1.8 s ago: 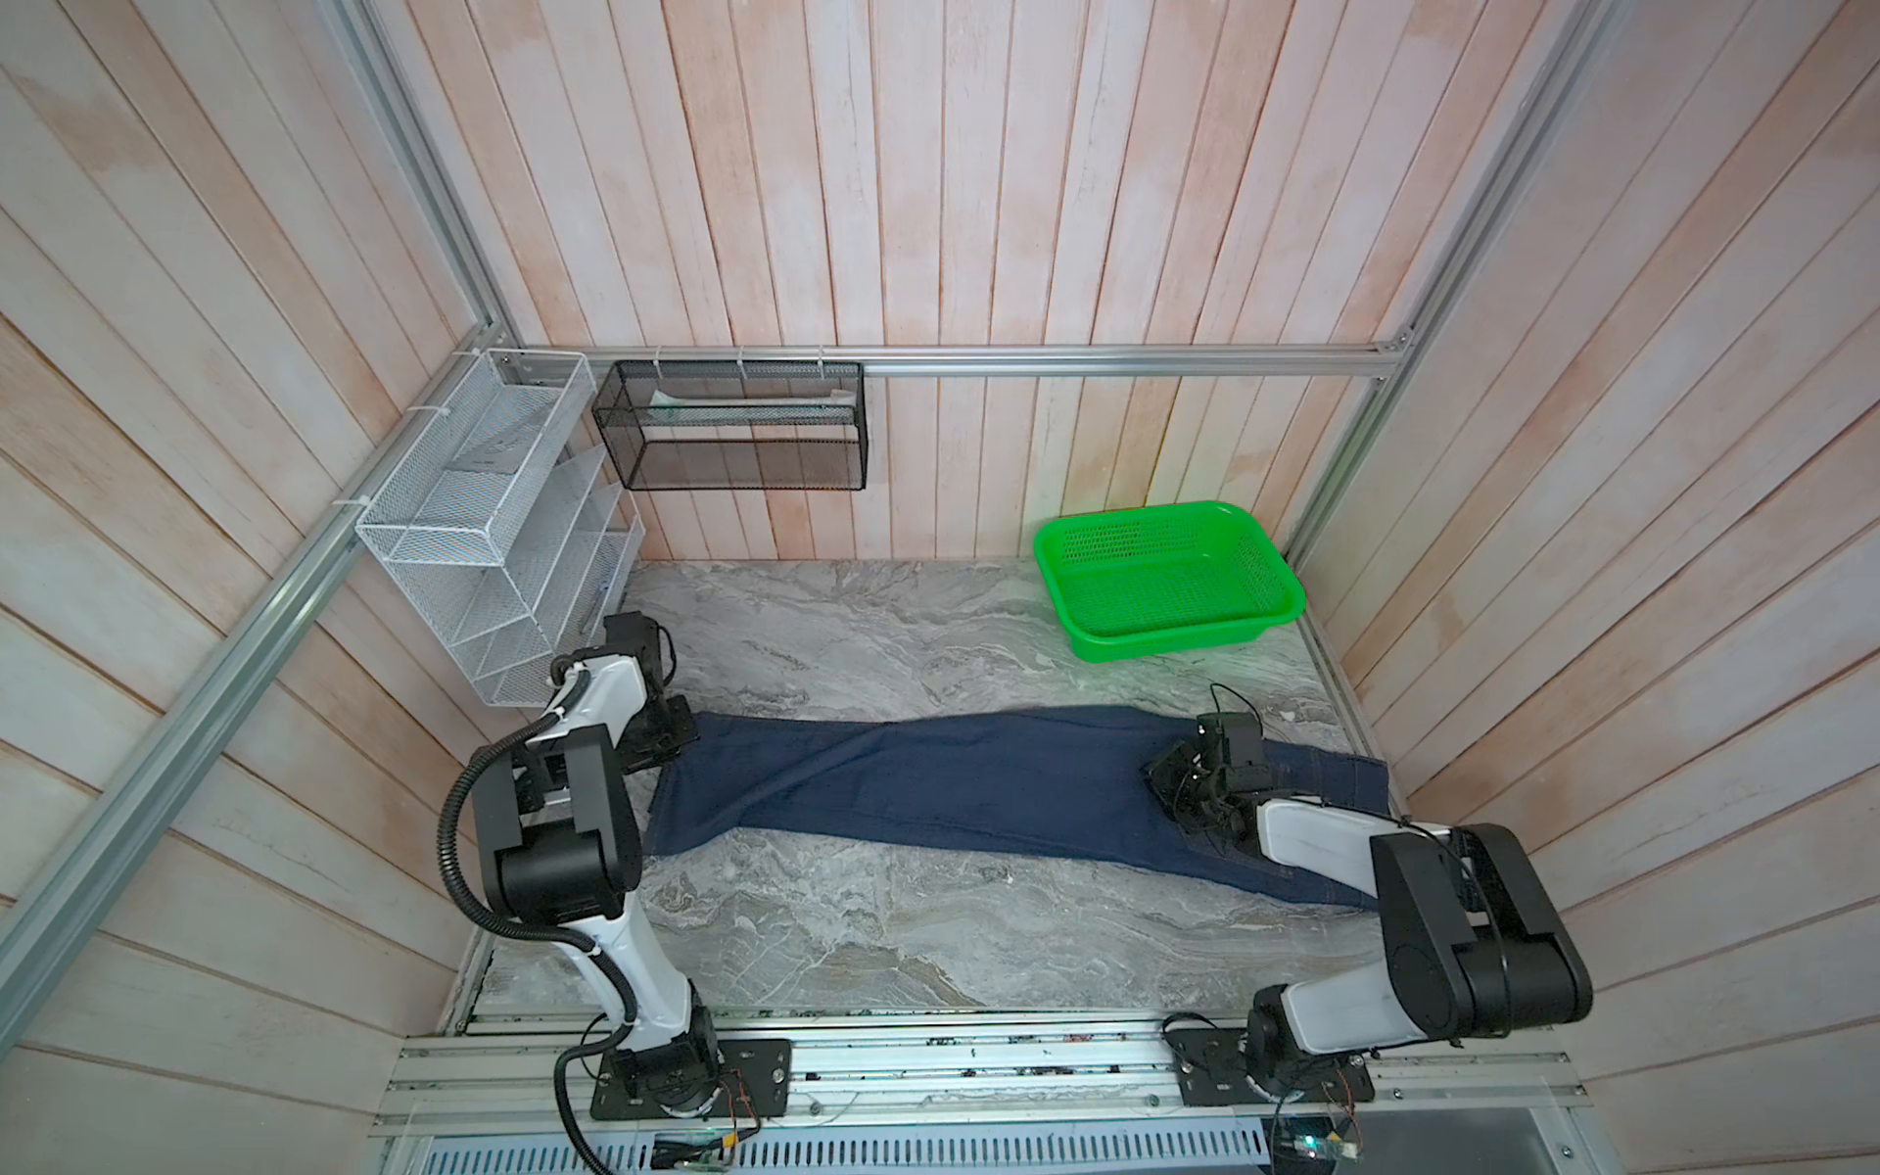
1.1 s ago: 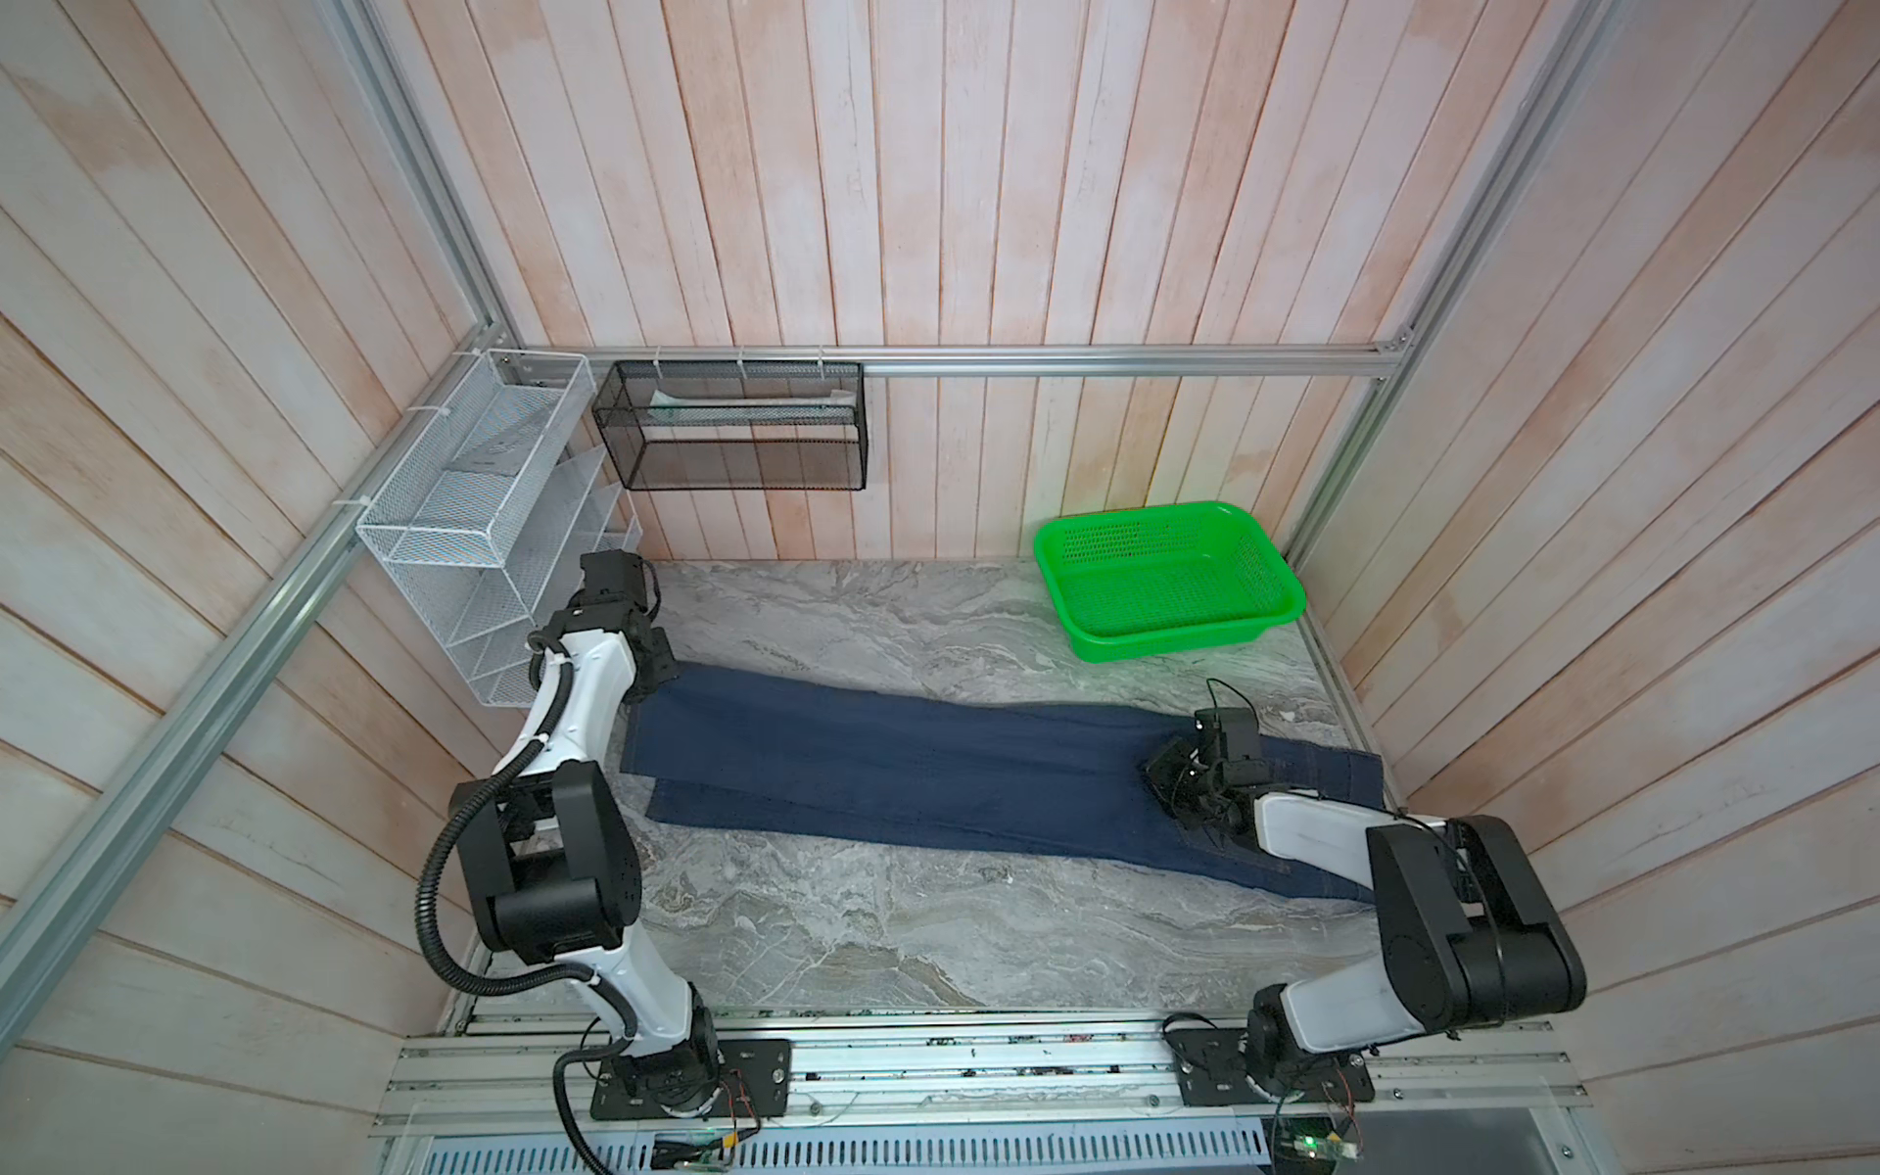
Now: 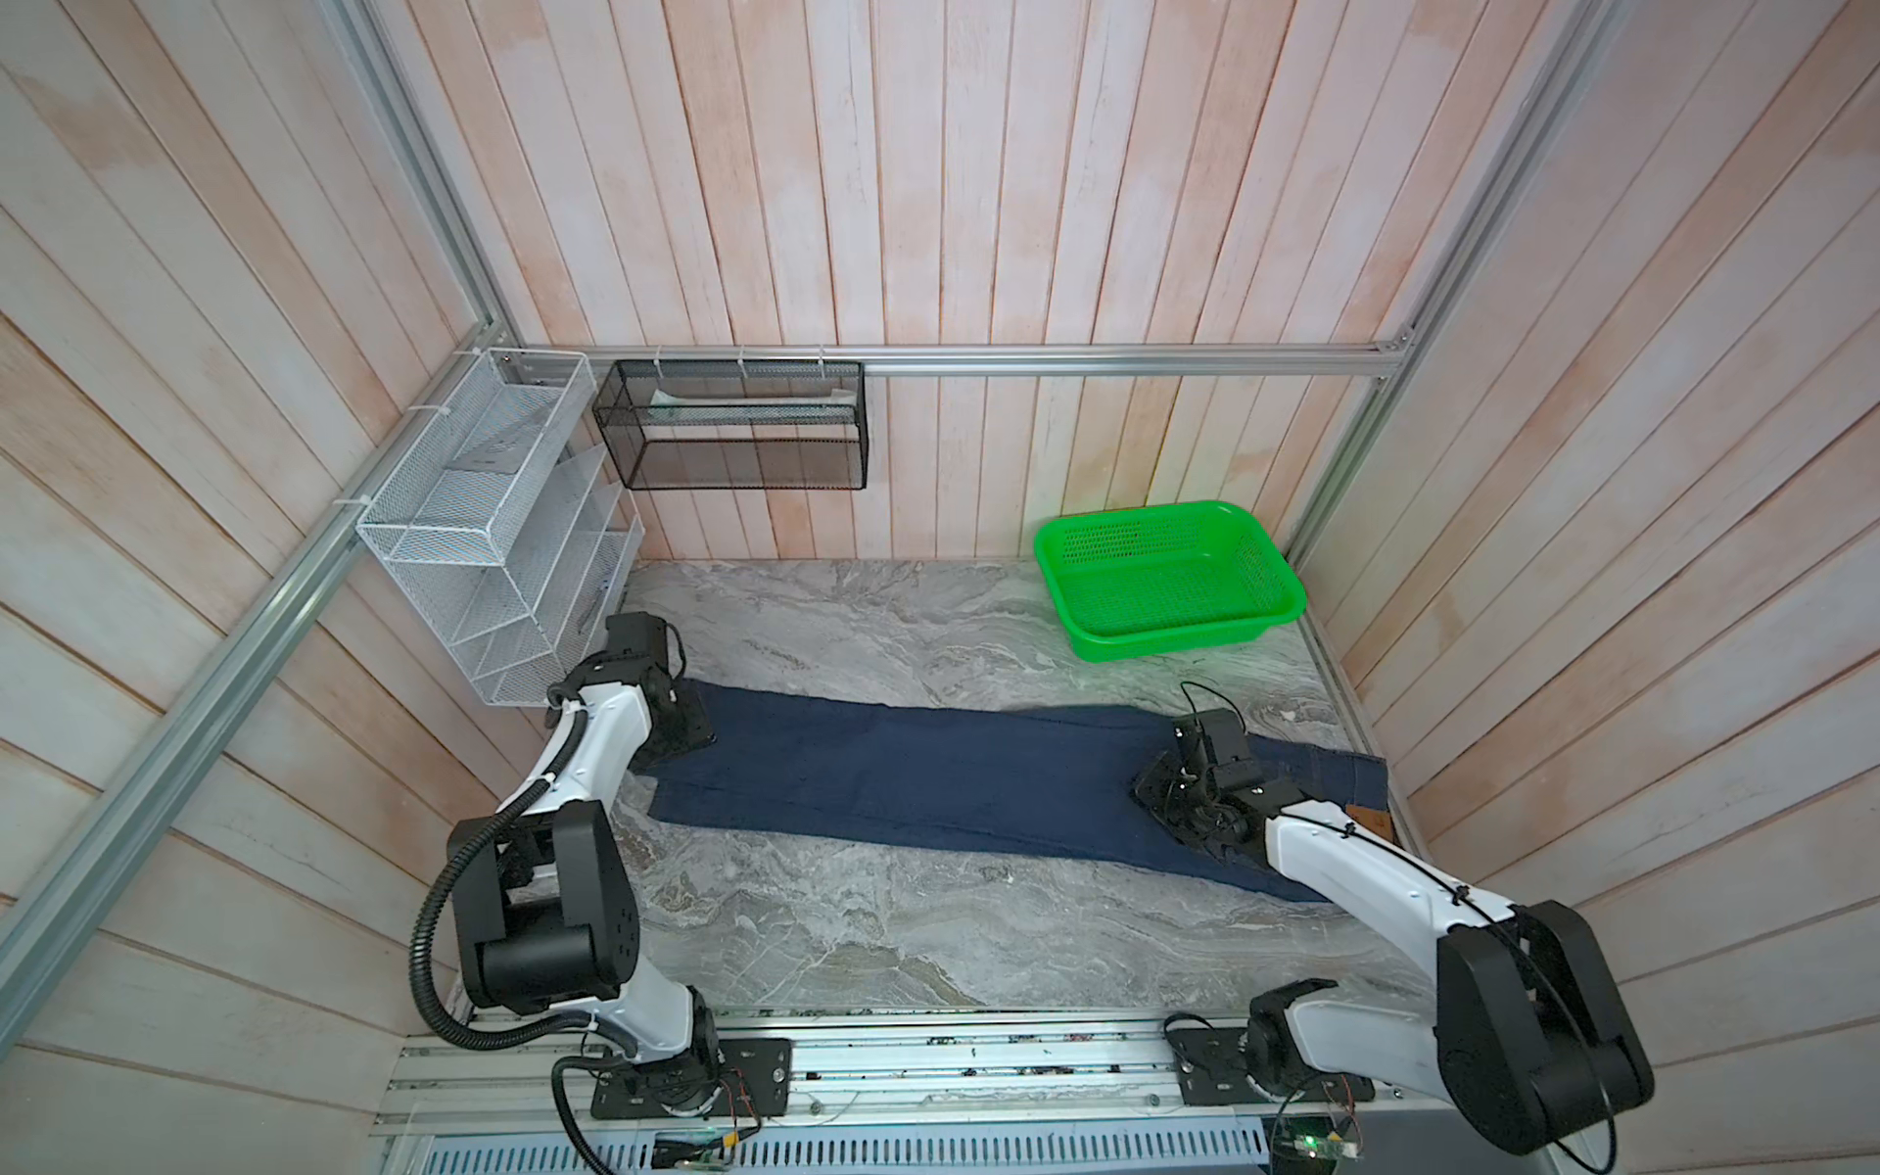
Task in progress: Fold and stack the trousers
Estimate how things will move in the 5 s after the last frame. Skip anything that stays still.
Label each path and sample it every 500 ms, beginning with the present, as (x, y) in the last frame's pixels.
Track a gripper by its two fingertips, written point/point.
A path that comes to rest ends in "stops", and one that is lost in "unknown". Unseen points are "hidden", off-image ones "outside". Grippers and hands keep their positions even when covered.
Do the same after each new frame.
robot's left gripper: (661, 756)/(702, 738) (660, 781)/(692, 757) (675, 780)/(690, 766) (664, 769)/(679, 757) (664, 770)/(679, 758) (662, 771)/(685, 754) (640, 742)/(683, 715) (649, 769)/(694, 745) (673, 768)/(695, 756) (698, 757)/(701, 756) (693, 709)/(696, 708)
robot's right gripper: (1129, 784)/(1151, 805) (1121, 800)/(1145, 822) (1124, 806)/(1148, 827) (1179, 778)/(1206, 803) (1227, 769)/(1252, 795) (1219, 734)/(1242, 756) (1242, 738)/(1264, 760) (1241, 743)/(1263, 766) stops

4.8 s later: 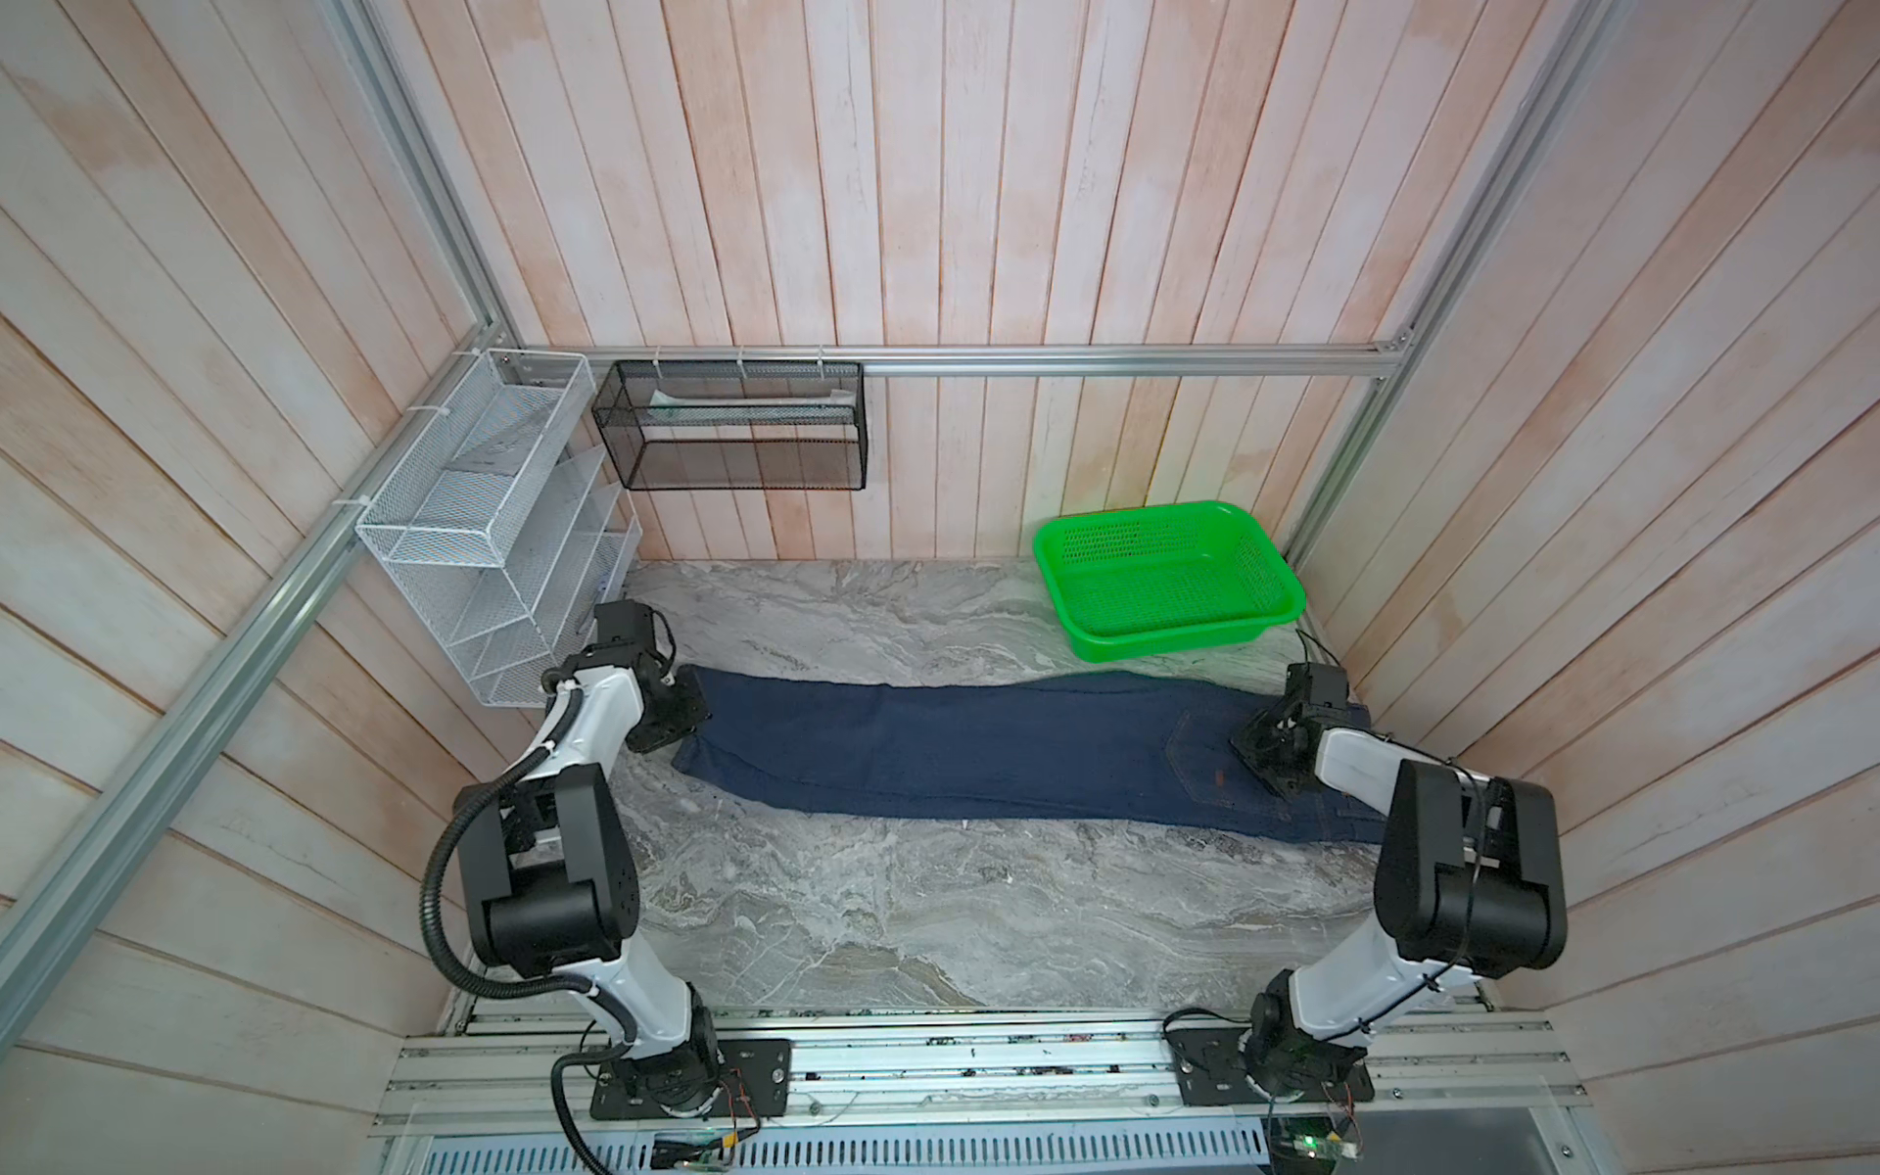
dark blue jeans: (1028, 749) (1025, 752) (983, 746) (968, 747) (1000, 749) (1016, 751) stops
robot's left gripper: (691, 726)/(693, 725) (711, 713)/(713, 712) (687, 690)/(689, 689) (714, 666)/(716, 666) (858, 693)/(860, 693) (946, 733)/(948, 733) (979, 750)/(981, 751) (986, 694)/(1037, 706) (801, 714)/(863, 710) (779, 782)/(830, 770) (788, 786)/(839, 773)
robot's right gripper: (1238, 747)/(1259, 768) (1228, 752)/(1248, 773) (1182, 745)/(1202, 764) (1143, 745)/(1162, 763) (1140, 746)/(1159, 763) (1139, 746)/(1158, 763) (1139, 745)/(1158, 763) (1131, 753)/(1151, 770) (1118, 766)/(1141, 782) (1127, 762)/(1151, 779) (1152, 762)/(1176, 779)

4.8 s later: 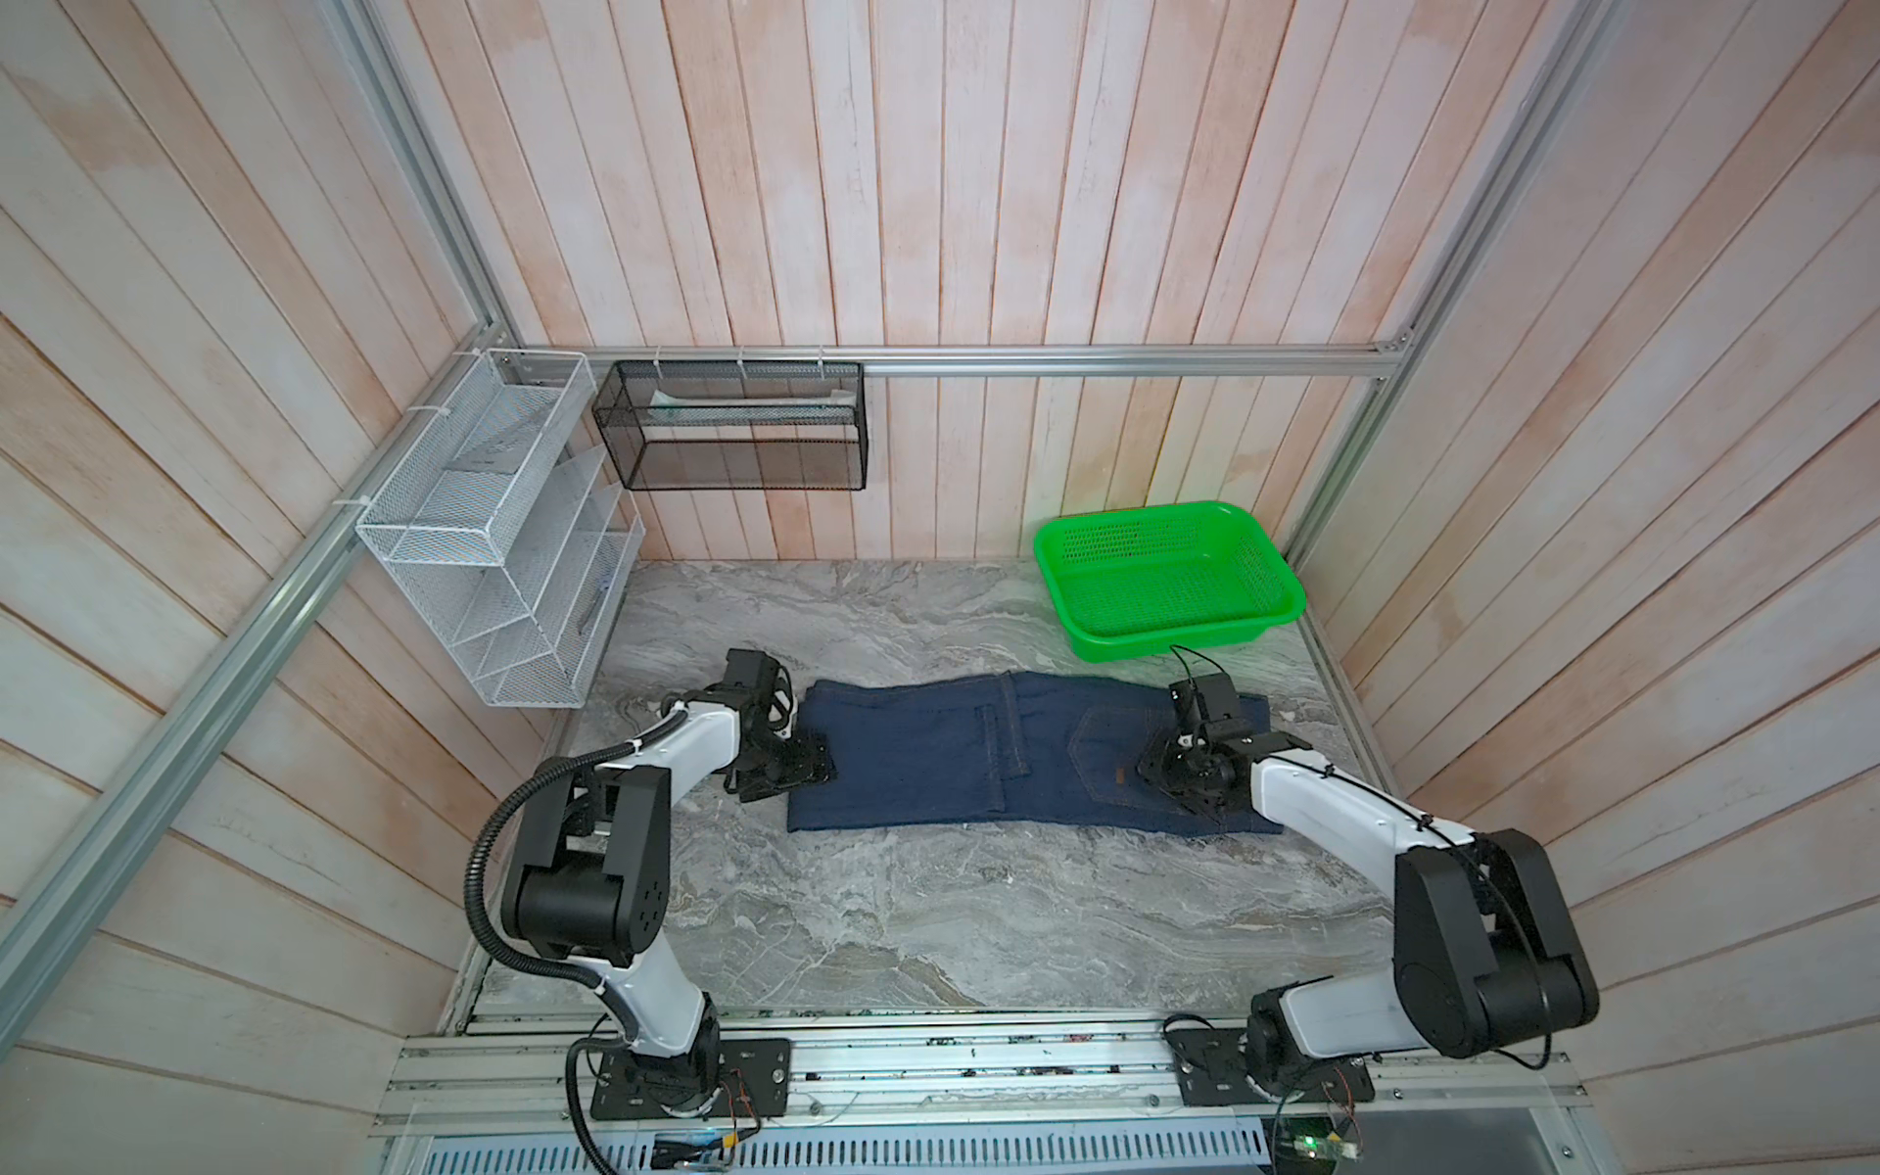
dark blue jeans: (1031, 752) (1031, 752) (1031, 752) (967, 752) (919, 752) (956, 756) (985, 761) (995, 761) stops
robot's left gripper: (784, 789)/(836, 776) (800, 780)/(841, 768) (816, 775)/(822, 773) (744, 754)/(746, 754) (723, 734)/(726, 734) (842, 724)/(844, 724) (995, 729)/(997, 729) (1079, 771)/(1081, 771) (1087, 773)/(1109, 779) (1065, 699)/(1116, 712) (904, 750)/(952, 753)
robot's right gripper: (1141, 766)/(1165, 783) (1186, 758)/(1209, 777) (1218, 778)/(1245, 803) (1223, 767)/(1256, 798) (1150, 759)/(1178, 784) (1127, 765)/(1140, 775) (1117, 770)/(1124, 775) (1107, 770)/(1115, 776) (1106, 769)/(1119, 778) (1142, 706)/(1169, 721) (1086, 729)/(1118, 742)

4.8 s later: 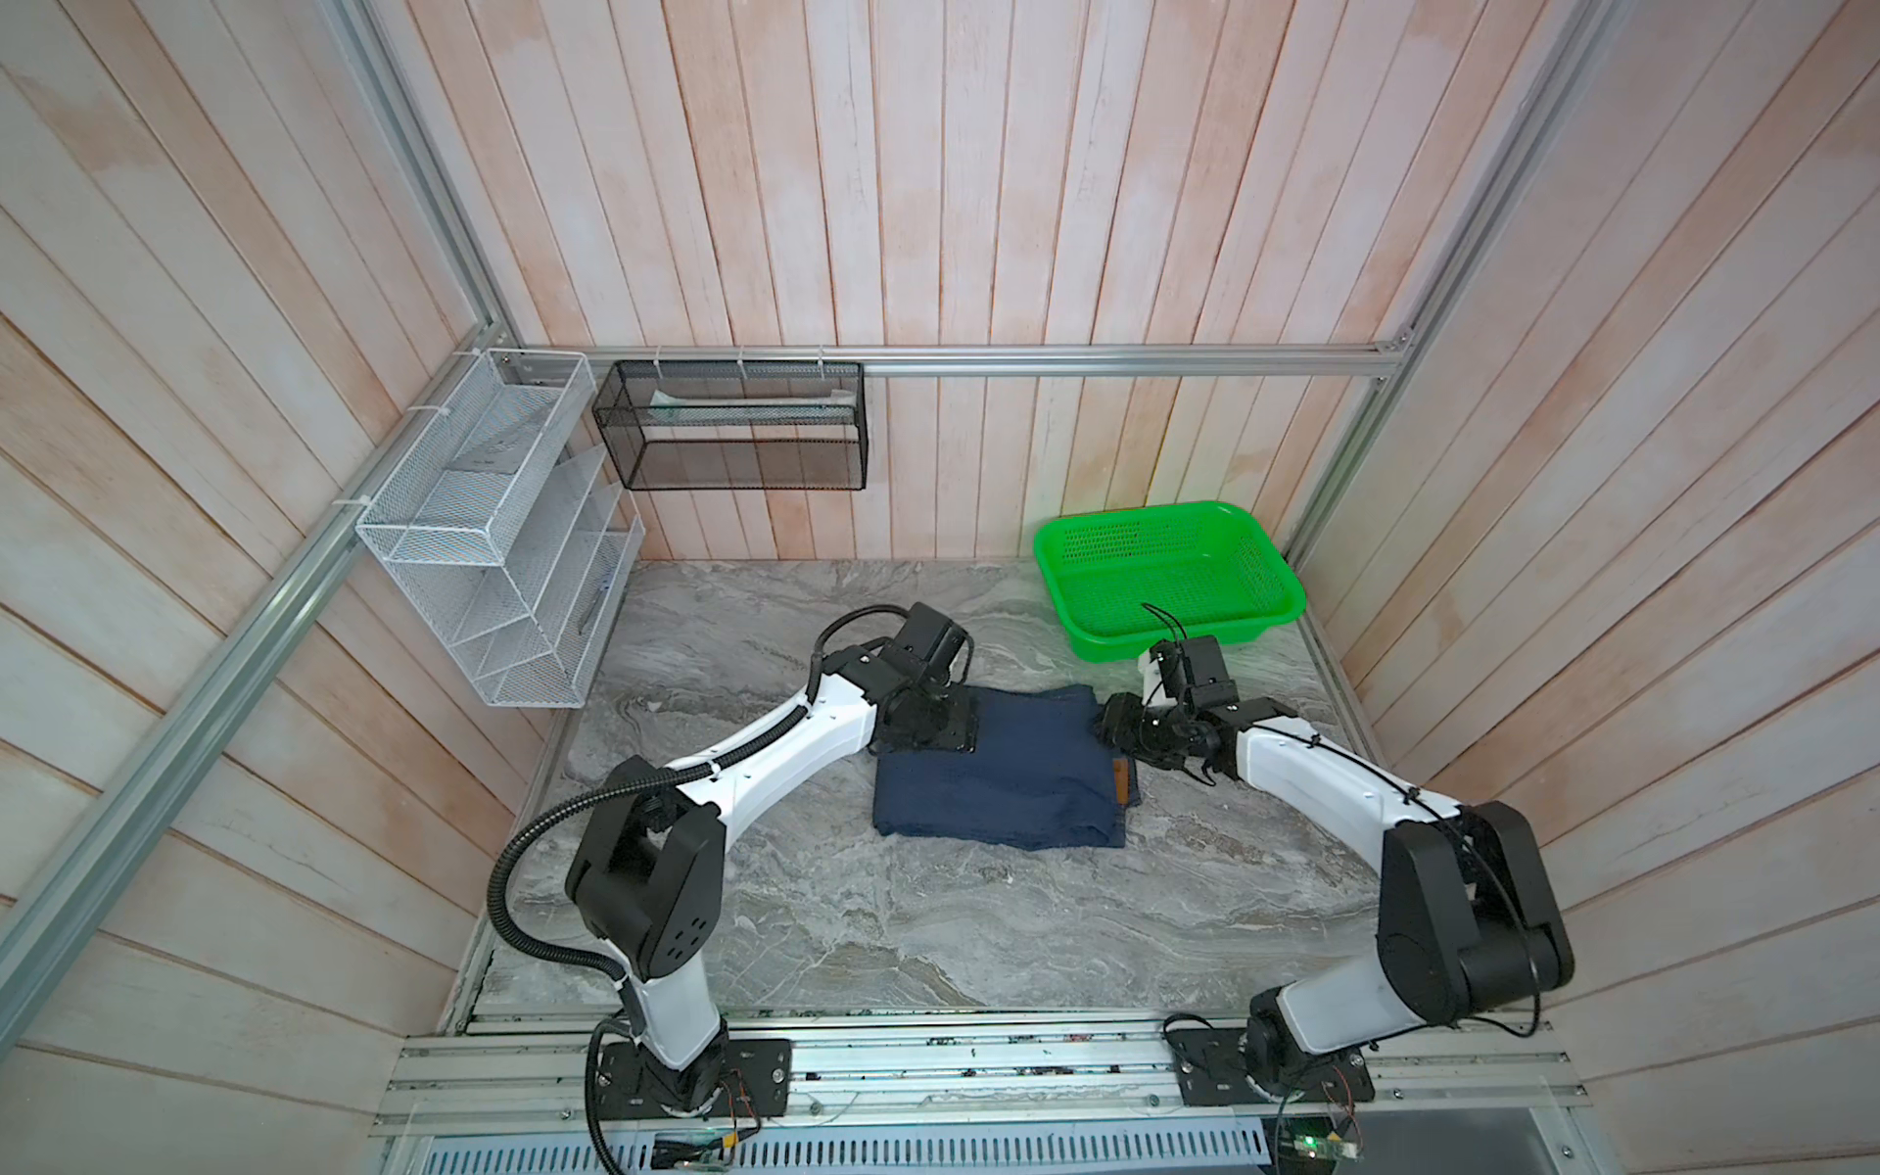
dark blue jeans: (1002, 764) (1010, 761) (1044, 751) (1043, 756) (1002, 761) (922, 772) (921, 765) (901, 736) (838, 684) (775, 633) (736, 603)
robot's left gripper: (932, 731)/(979, 734) (891, 735)/(939, 735) (893, 738)/(940, 738) (954, 757)/(1000, 761) (904, 778)/(950, 777) (845, 755)/(901, 754) (874, 809)/(946, 811) (853, 784)/(921, 779) (770, 716)/(835, 713) (706, 668)/(769, 664) (695, 647)/(758, 650)
robot's right gripper: (1091, 725)/(1123, 738) (1086, 726)/(1087, 727) (1137, 720)/(1139, 722) (1154, 755)/(1188, 771) (1099, 763)/(1113, 768) (1016, 756)/(1043, 763) (1068, 708)/(1101, 716) (1081, 726)/(1115, 735) (1094, 714)/(1128, 723) stops

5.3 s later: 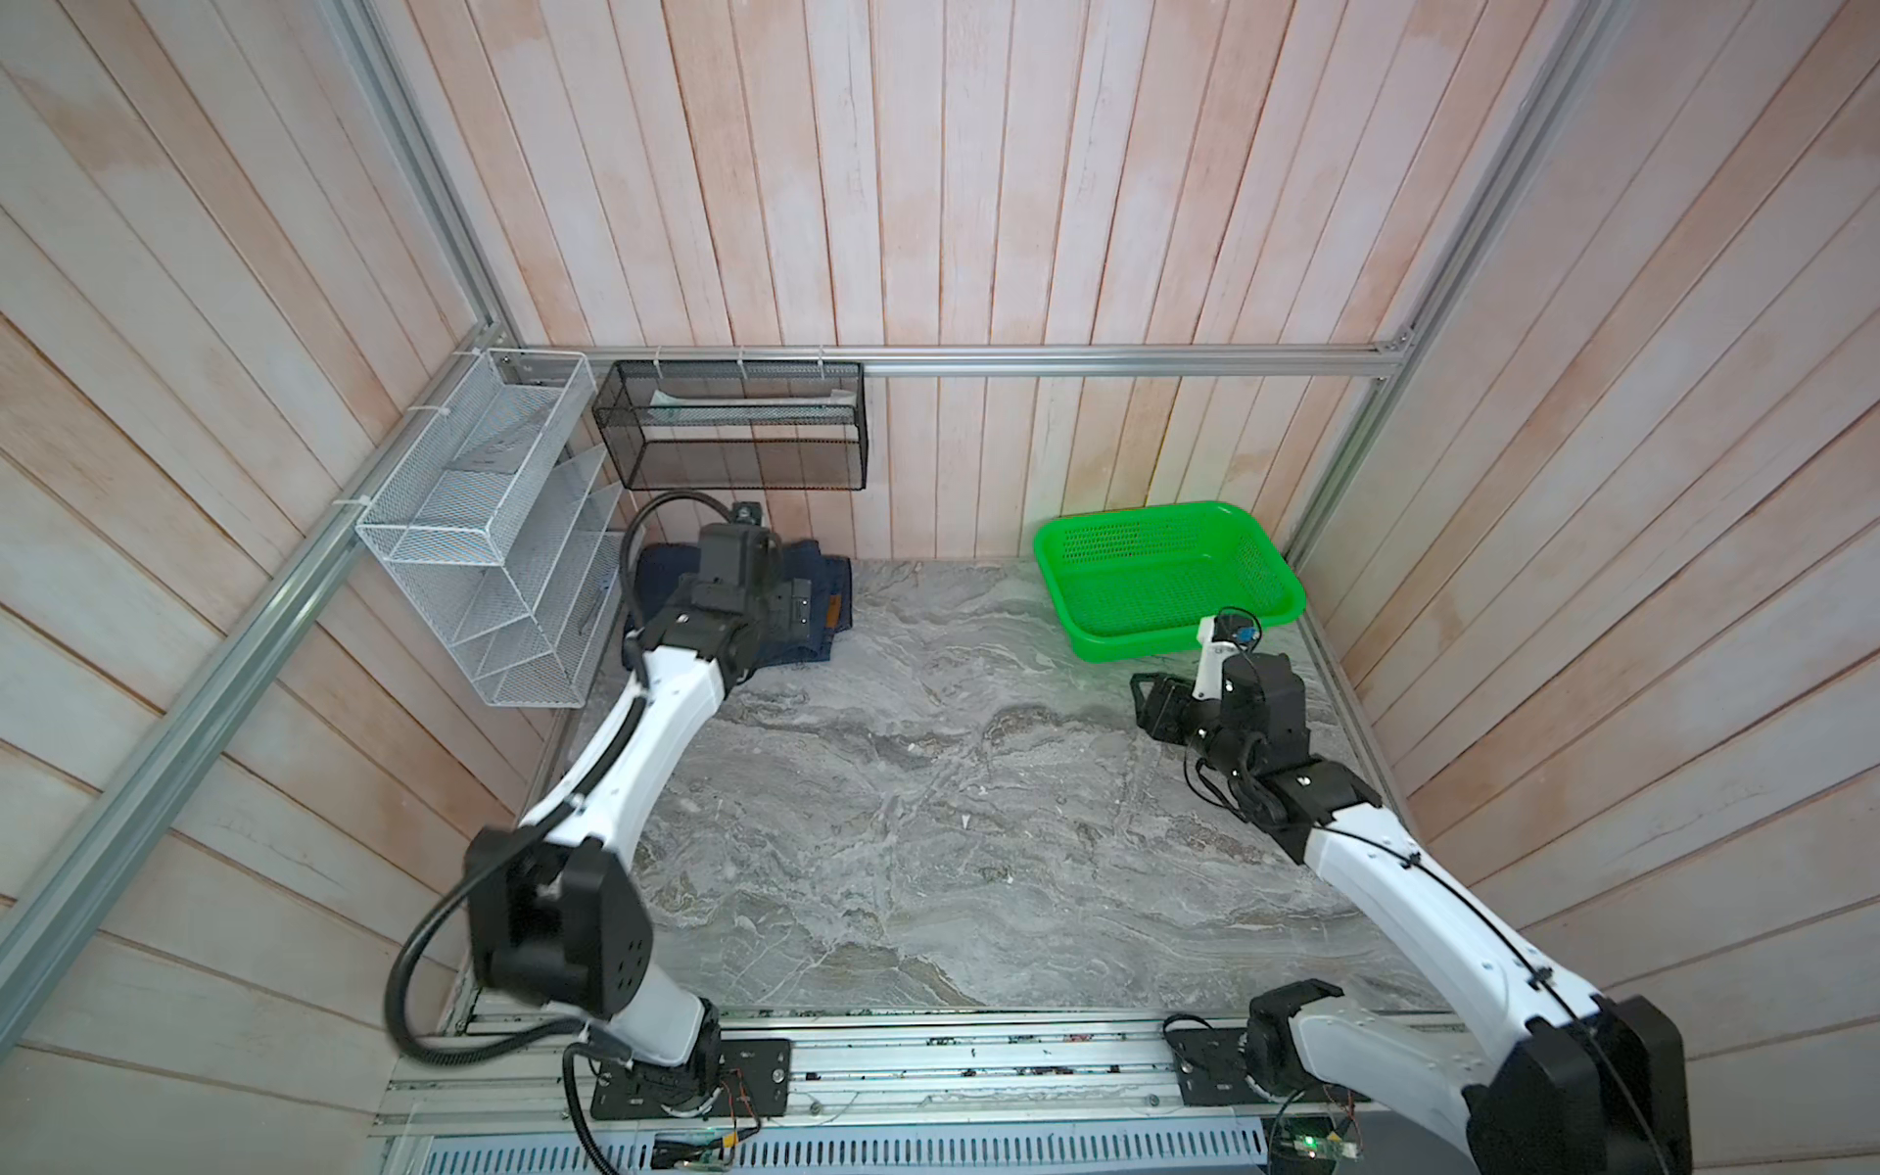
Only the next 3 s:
robot's left gripper: (713, 596)/(790, 599) (665, 745)/(742, 723) (634, 759)/(707, 727) (648, 746)/(719, 721) (680, 717)/(751, 707) stops
robot's right gripper: (1134, 678)/(1170, 687) (1232, 743)/(1291, 756) (1231, 742)/(1288, 755) (1213, 708)/(1279, 720) stops

